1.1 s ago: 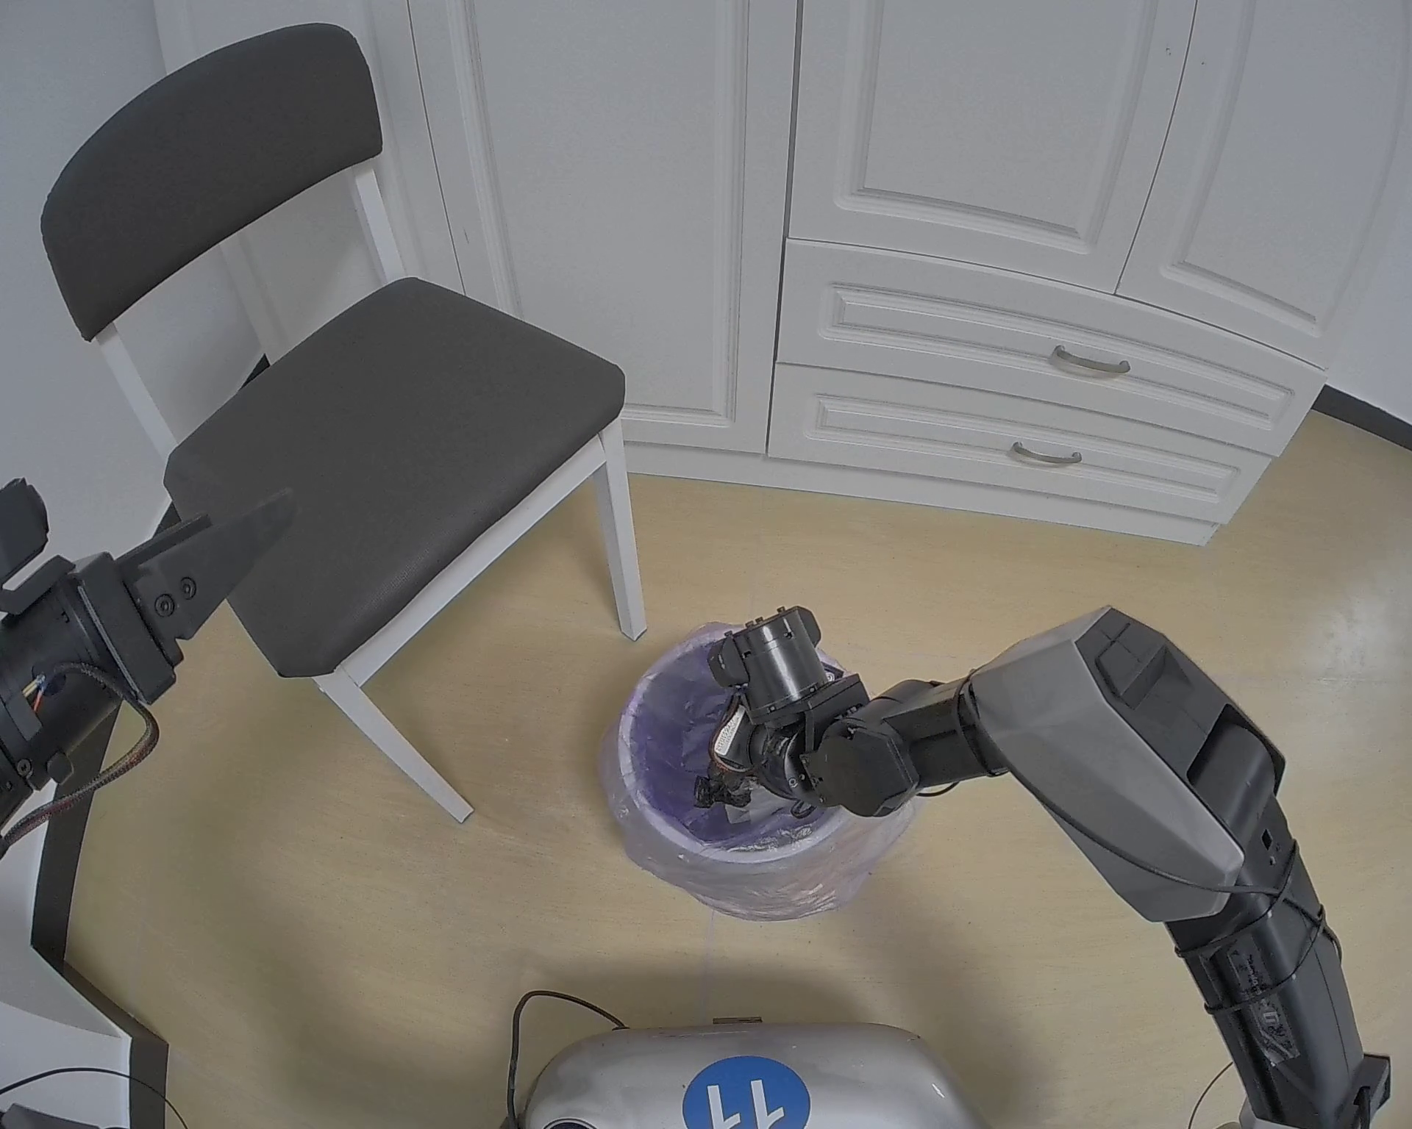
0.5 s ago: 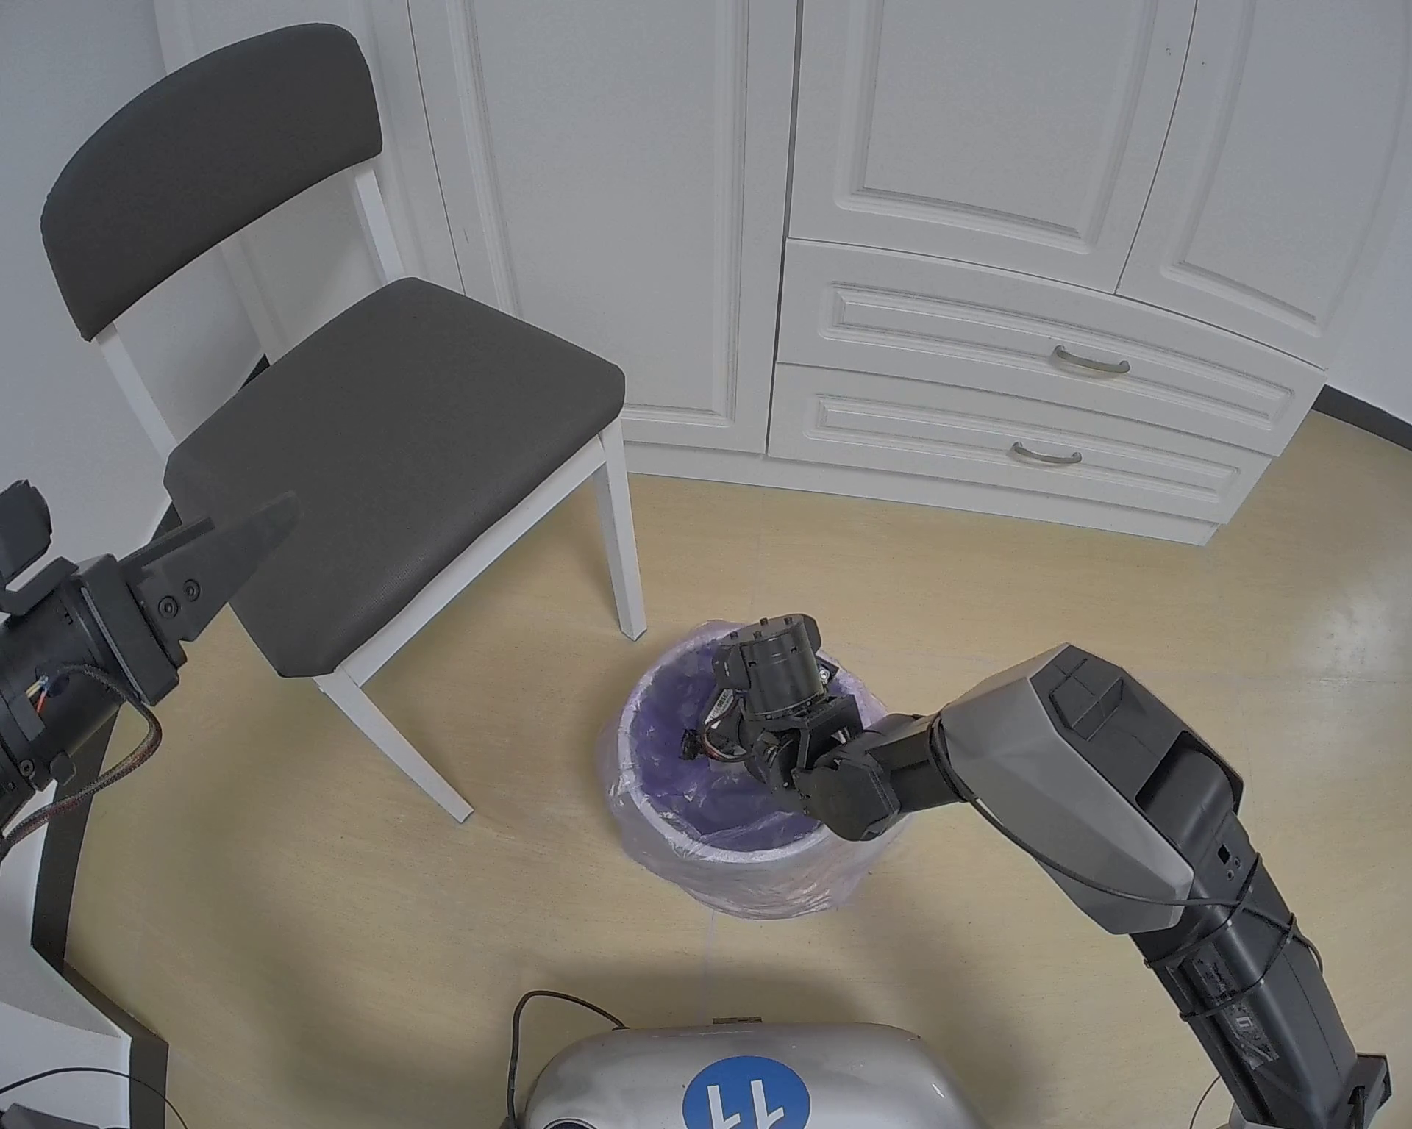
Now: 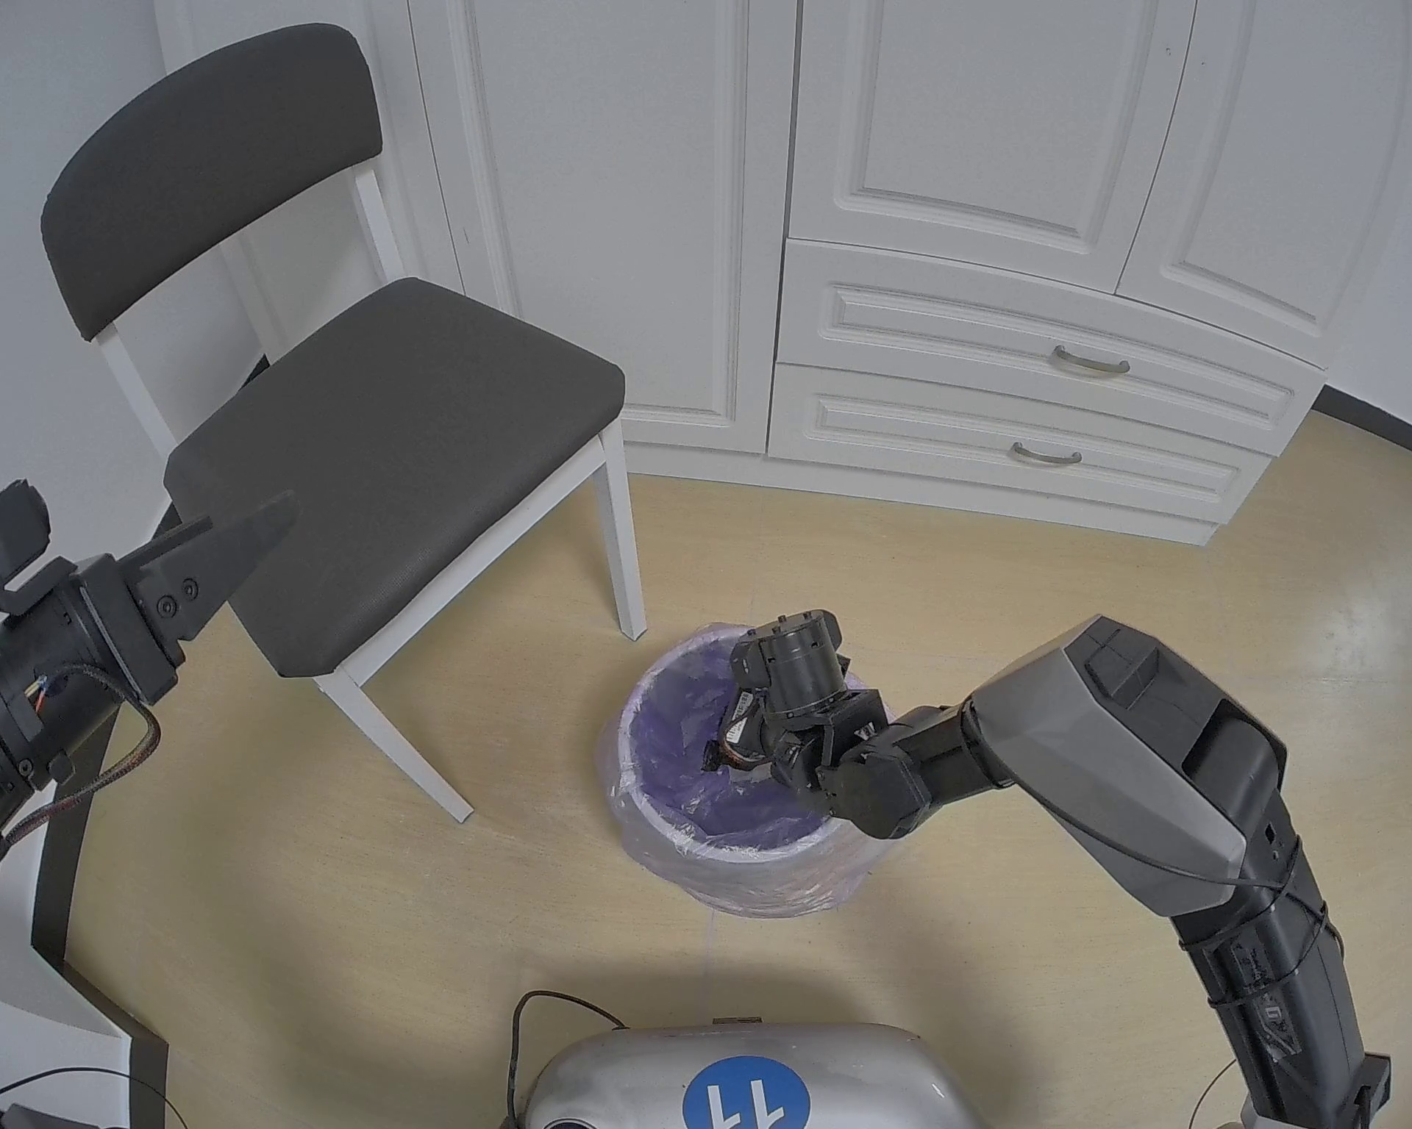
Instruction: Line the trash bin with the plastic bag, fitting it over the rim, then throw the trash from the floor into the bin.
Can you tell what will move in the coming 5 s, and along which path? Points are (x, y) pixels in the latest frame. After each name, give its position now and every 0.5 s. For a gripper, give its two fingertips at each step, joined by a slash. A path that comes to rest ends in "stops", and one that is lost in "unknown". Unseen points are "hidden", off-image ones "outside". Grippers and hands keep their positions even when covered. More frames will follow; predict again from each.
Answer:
robot's right gripper: (772, 706)/(779, 708) (806, 707)/(814, 709) (760, 727)/(767, 729) (724, 733)/(731, 736) (776, 705)/(784, 707) (760, 684)/(767, 687) (777, 691)/(785, 693) (795, 635)/(803, 638) (792, 655)/(800, 657) (787, 677)/(795, 679) (781, 722)/(789, 724)

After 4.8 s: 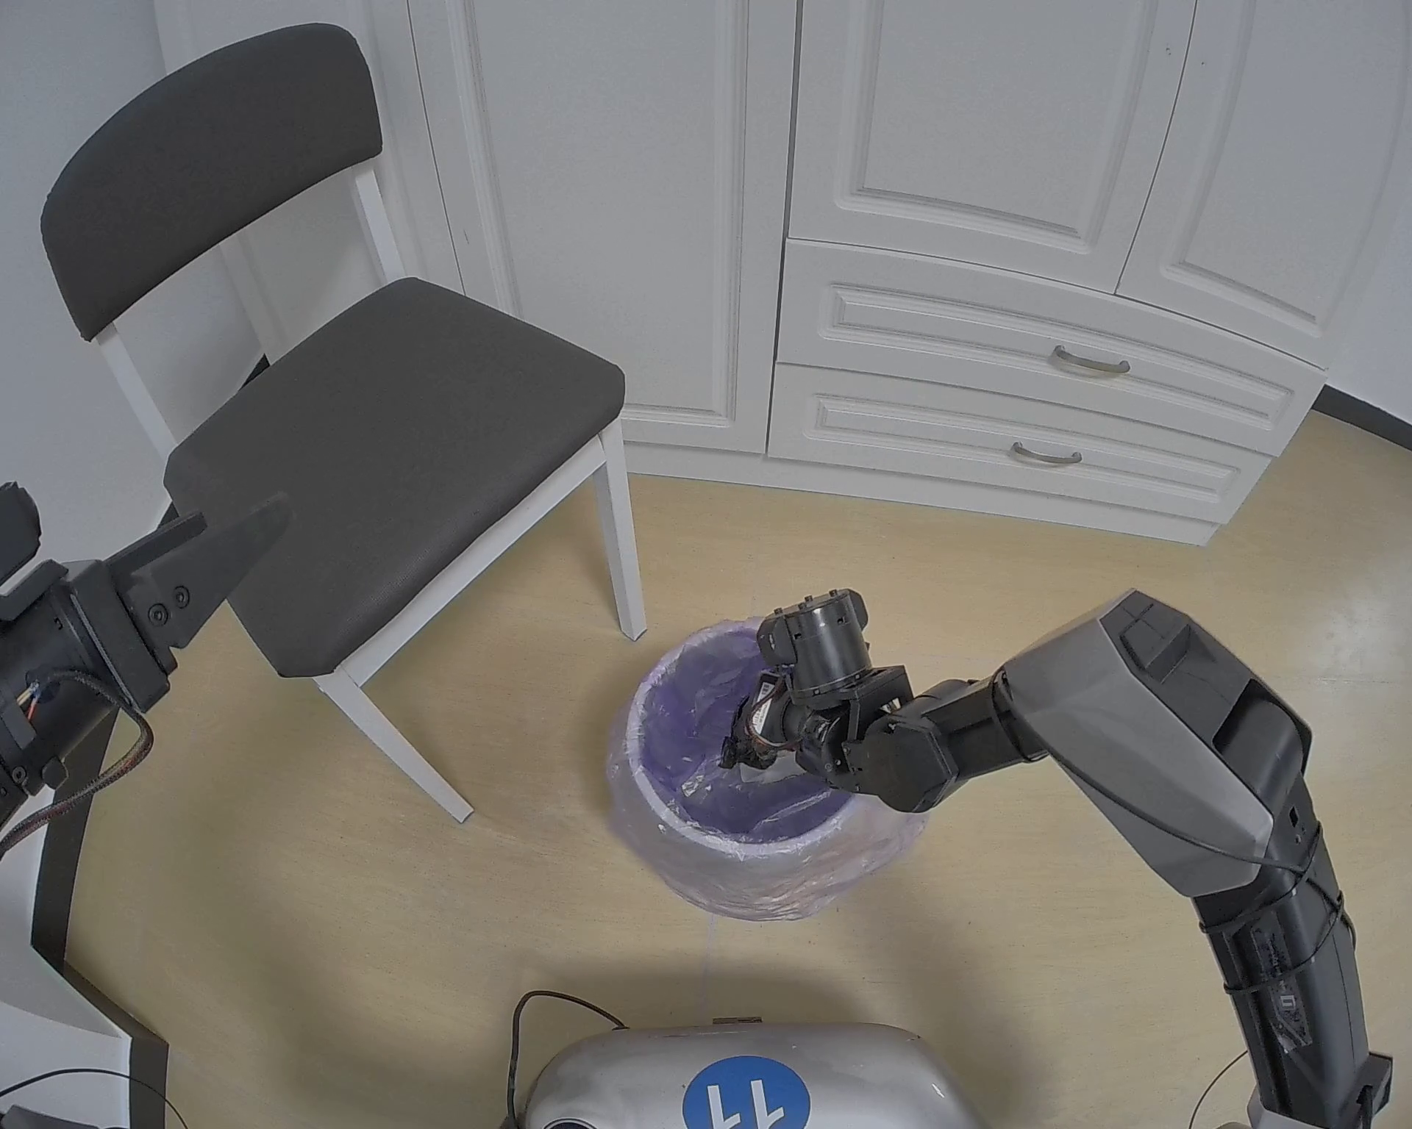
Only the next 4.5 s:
robot's left gripper: (198, 519)/(279, 502) (198, 519)/(279, 502) (199, 521)/(280, 505) (209, 534)/(291, 524) (198, 569)/(308, 597) (106, 576)/(200, 605) (8, 735)/(84, 806) (23, 897)/(114, 954) (57, 945)/(152, 988) (61, 943)/(165, 999)
robot's right gripper: (787, 703)/(795, 705) (775, 736)/(782, 738) (732, 711)/(829, 735) (773, 649)/(885, 668) (1004, 599)/(1123, 583) (1358, 519)/outside outside (1335, 939)/(1408, 895) (1302, 975)/(1381, 918) (1302, 976)/(1381, 918)

